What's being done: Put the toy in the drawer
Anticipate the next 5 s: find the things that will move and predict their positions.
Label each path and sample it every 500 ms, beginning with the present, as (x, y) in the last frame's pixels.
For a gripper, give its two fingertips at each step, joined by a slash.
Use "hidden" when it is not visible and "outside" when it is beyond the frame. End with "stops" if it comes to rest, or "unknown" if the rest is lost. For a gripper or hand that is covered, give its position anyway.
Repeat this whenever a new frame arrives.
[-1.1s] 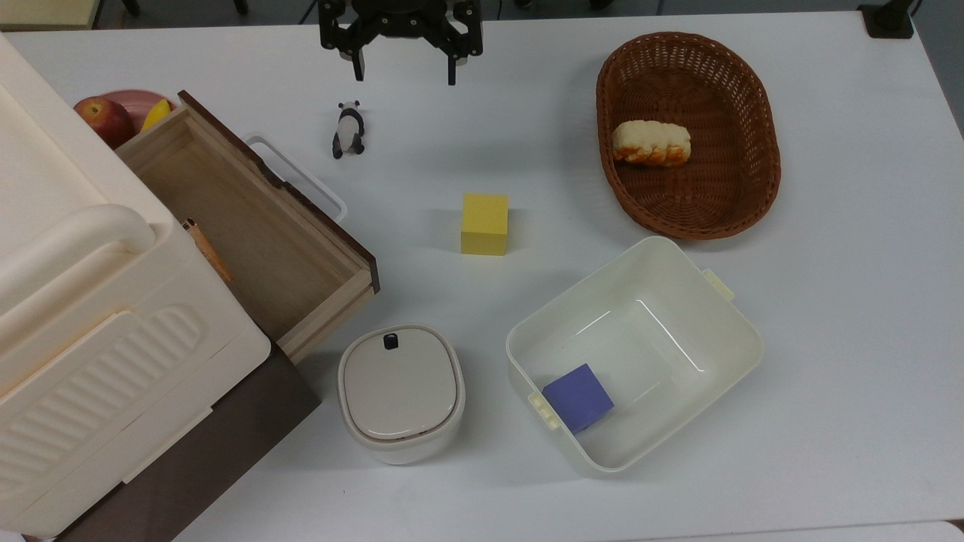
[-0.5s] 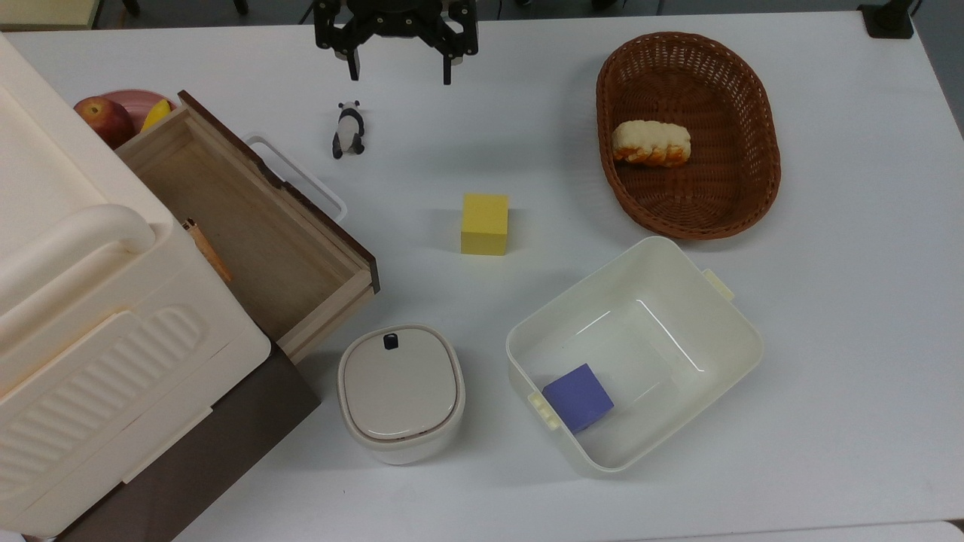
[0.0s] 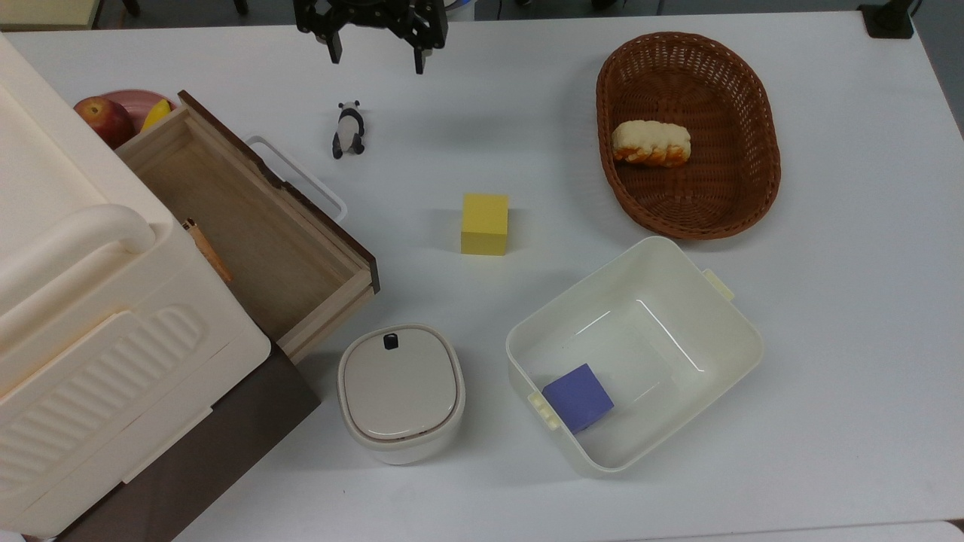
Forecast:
black and white panda toy: (349, 129) (349, 129) (349, 129) (349, 129) (346, 130) (346, 133) (366, 150) (357, 153) (305, 146) (240, 148) (192, 178)
gripper: (341, 58)/(418, 68) (339, 52)/(407, 62) (330, 98)/(391, 108) (314, 132)/(372, 143) (330, 140)/(357, 145) (330, 143)/(357, 147) (352, 163)/(380, 166) (358, 167)/(387, 171) (291, 156)/(320, 161) (212, 144)/(237, 151) (169, 182)/(191, 192)

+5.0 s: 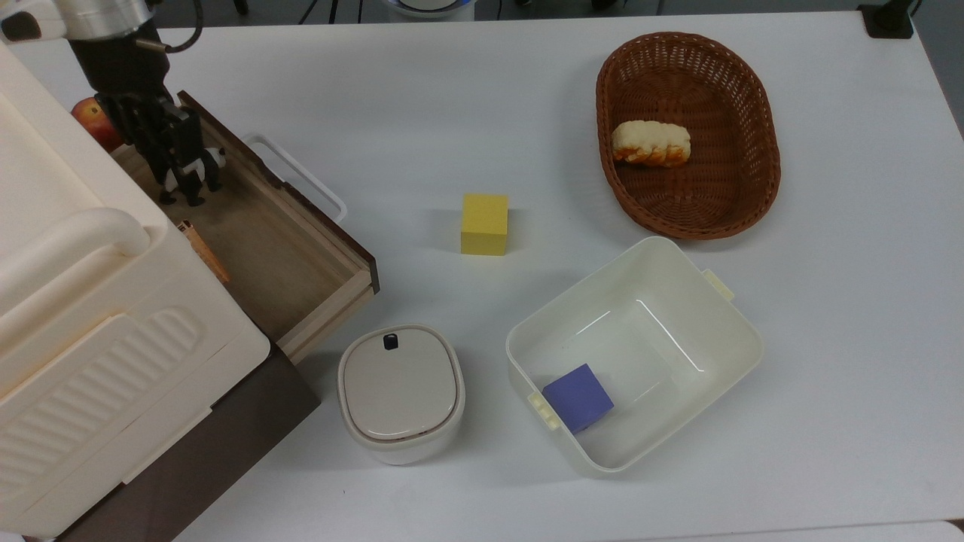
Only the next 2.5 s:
black and white panda toy: (190, 176) (224, 212) stops
gripper: (168, 181)/(190, 191) (167, 177)/(216, 196) (203, 189)/(259, 203) (326, 145)/(405, 143) (367, 99)/(449, 95) (369, 75)/(451, 81)

